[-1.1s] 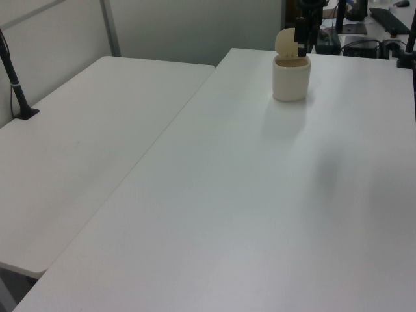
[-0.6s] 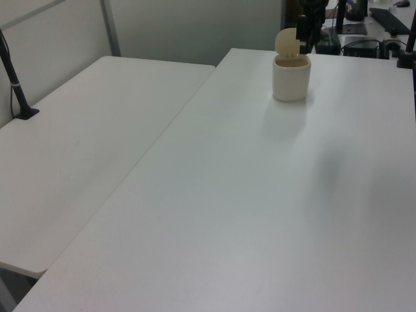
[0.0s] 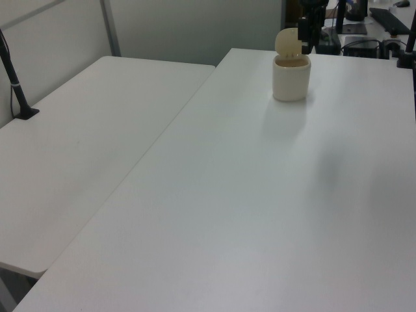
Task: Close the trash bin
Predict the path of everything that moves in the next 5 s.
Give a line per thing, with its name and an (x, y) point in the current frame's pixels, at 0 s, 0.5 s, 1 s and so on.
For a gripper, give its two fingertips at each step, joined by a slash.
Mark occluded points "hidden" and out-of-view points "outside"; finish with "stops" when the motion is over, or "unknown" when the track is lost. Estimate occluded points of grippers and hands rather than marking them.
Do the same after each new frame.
small white trash bin with lid: (291, 67) (291, 67) (291, 67) (291, 67) (291, 68) (291, 70) (291, 74) (291, 77) stops
gripper: (314, 45)/(306, 54) (303, 29)/(303, 29) (303, 5)/(303, 5) (309, 6)/(309, 6) (304, 21)/(304, 21) (300, 37)/(300, 37) (293, 51)/(293, 51) (293, 62)/(292, 62) (291, 64)/(291, 64) (290, 42)/(289, 42) (292, 65)/(287, 68)

